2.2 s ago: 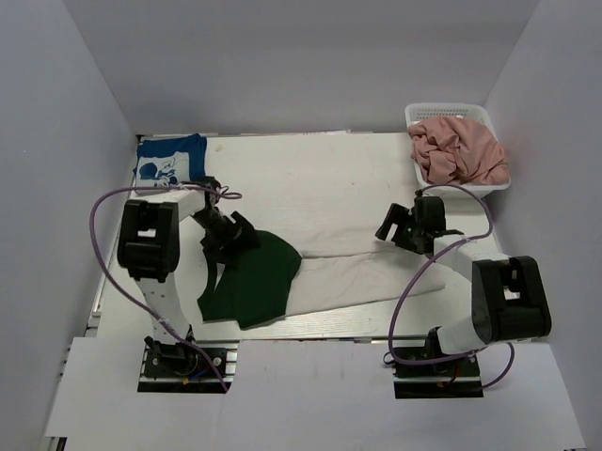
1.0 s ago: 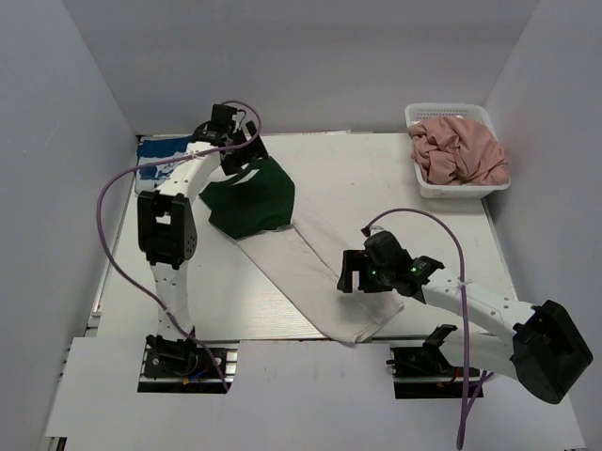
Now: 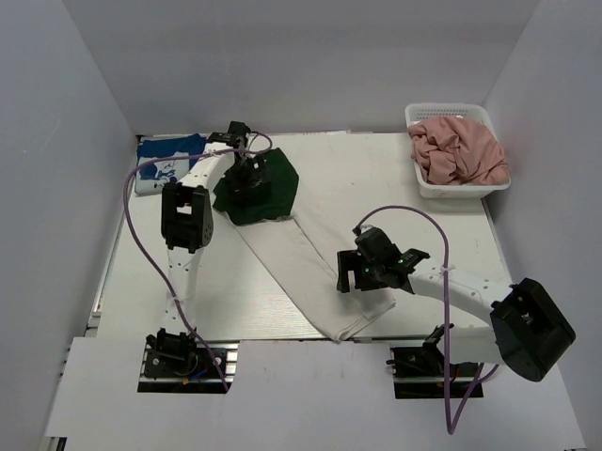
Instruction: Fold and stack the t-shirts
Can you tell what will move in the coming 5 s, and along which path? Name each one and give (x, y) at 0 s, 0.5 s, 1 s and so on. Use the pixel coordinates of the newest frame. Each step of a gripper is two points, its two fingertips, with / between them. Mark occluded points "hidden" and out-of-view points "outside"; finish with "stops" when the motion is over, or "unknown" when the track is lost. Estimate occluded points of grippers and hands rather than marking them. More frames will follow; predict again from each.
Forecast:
white and green Charlie Brown t-shirt: (305, 244) (303, 232) (296, 219) (296, 218) (296, 218) (296, 218) (296, 218) (296, 218) (296, 217) (297, 215) (300, 200)
robot's left gripper: (243, 203)/(268, 194) (253, 183)/(277, 175) (282, 157)/(299, 150) (269, 160)/(291, 151) (236, 268)/(261, 255) (236, 310)/(255, 302) (255, 315)/(255, 315) (246, 294)/(262, 289) (247, 298)/(254, 296) (256, 294)/(256, 294) (273, 237)/(273, 237)
robot's right gripper: (338, 287)/(364, 284) (333, 281)/(360, 277) (292, 304)/(311, 290) (296, 288)/(318, 273) (310, 311)/(331, 294) (311, 326)/(332, 307) (319, 308)/(319, 307) (322, 306)/(322, 305) (322, 305)/(322, 305) (321, 298)/(321, 298) (319, 245)/(319, 245)

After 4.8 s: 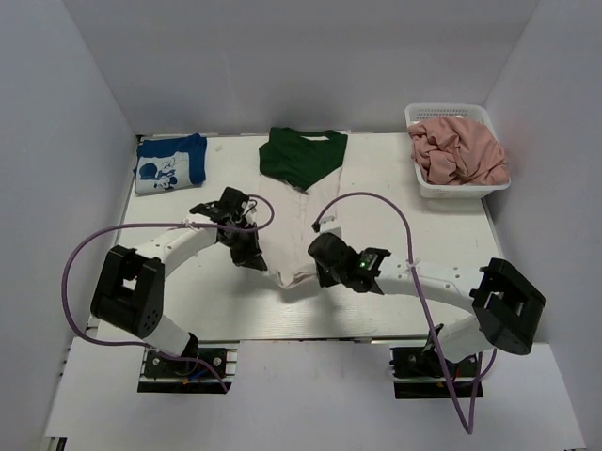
white and green Charlie Brown t-shirt: (300, 206) (300, 193) (299, 186) (299, 185) (299, 185) (300, 185) (299, 197) (298, 198) (293, 194) (291, 187) (291, 186)
robot's left gripper: (266, 268)/(266, 268) (276, 204)/(276, 204) (271, 186)/(271, 186) (251, 184)/(273, 170) (242, 228)/(266, 215) (262, 227)/(263, 227) (262, 244)/(262, 244) (264, 217)/(264, 217) (261, 162)/(261, 162) (263, 159)/(269, 155) (252, 153)/(274, 140)
robot's right gripper: (320, 273)/(321, 273) (323, 217)/(323, 217) (329, 197)/(329, 197) (318, 189)/(344, 188) (322, 231)/(348, 231) (319, 235)/(335, 235) (332, 246)/(332, 246) (333, 233)/(333, 233) (334, 189)/(334, 189) (329, 166)/(338, 171) (323, 156)/(344, 161)

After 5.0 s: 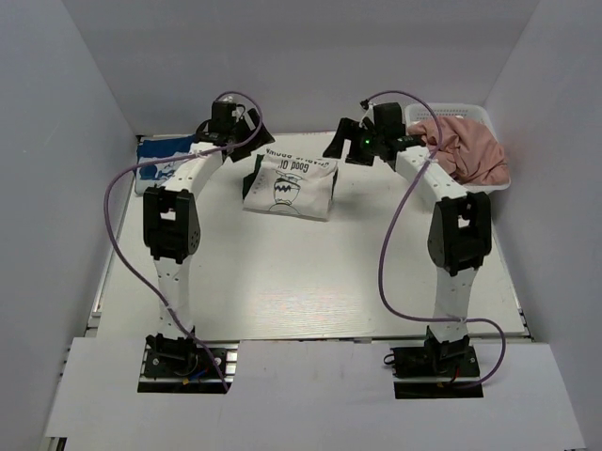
white and green Charlie Brown t-shirt: (291, 186) (289, 191) (285, 228) (284, 235) (284, 237) (283, 233) (253, 195) (216, 160) (191, 141) (178, 148) (174, 155)
robot's left gripper: (252, 153)/(274, 140) (265, 196)/(285, 185) (257, 245)/(279, 233) (228, 239)/(254, 226) (237, 241)/(261, 234) (260, 227)/(260, 227) (231, 168)/(233, 168) (189, 129)/(191, 129) (179, 114)/(180, 114) (150, 125)/(152, 125) (120, 152)/(147, 146)
robot's right gripper: (323, 156)/(344, 161) (295, 201)/(313, 205) (302, 248)/(322, 248) (309, 238)/(330, 233) (312, 241)/(333, 236) (316, 239)/(338, 235) (330, 233)/(355, 230) (339, 229)/(366, 227) (340, 230)/(367, 227) (336, 226)/(364, 224) (327, 221)/(354, 218)

